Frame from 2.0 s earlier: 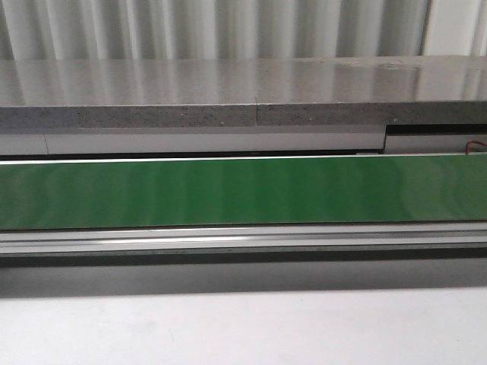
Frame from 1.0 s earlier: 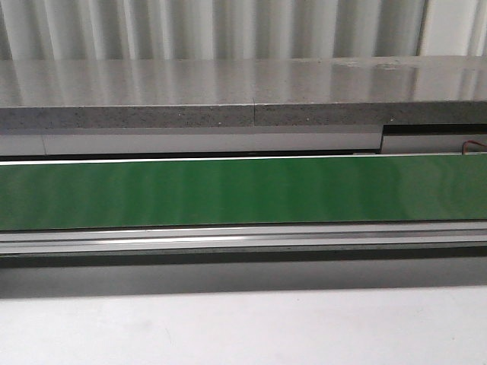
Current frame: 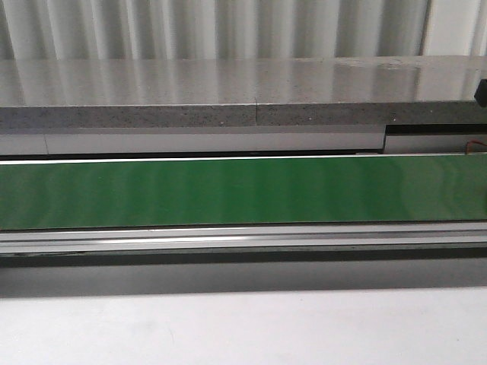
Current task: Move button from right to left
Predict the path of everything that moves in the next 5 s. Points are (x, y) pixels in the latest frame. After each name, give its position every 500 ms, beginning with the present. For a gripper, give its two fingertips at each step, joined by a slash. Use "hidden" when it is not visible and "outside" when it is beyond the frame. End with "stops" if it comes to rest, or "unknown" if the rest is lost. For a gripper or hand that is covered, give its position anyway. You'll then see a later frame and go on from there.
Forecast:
push button with yellow cap and blue base: hidden hidden hidden (454, 175) (427, 176) (399, 177) (369, 177) (338, 178) (308, 179) (280, 179) (251, 180)

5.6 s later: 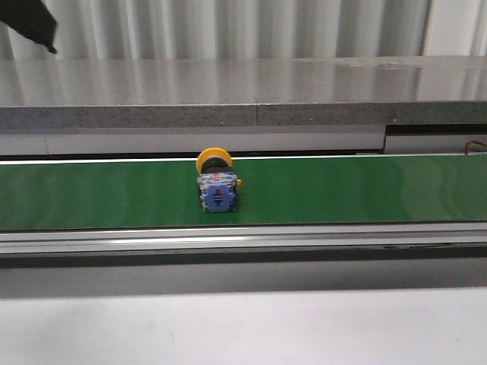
push button with yellow cap and blue base: (217, 180) (190, 181) (163, 181) (124, 146) (96, 111) hidden hidden hidden hidden hidden hidden
robot's left gripper: outside/(45, 64) (127, 147)/(189, 136) (150, 203)/(209, 198) (159, 202)/(185, 201) (7, 109)/(36, 108) outside outside outside outside outside outside

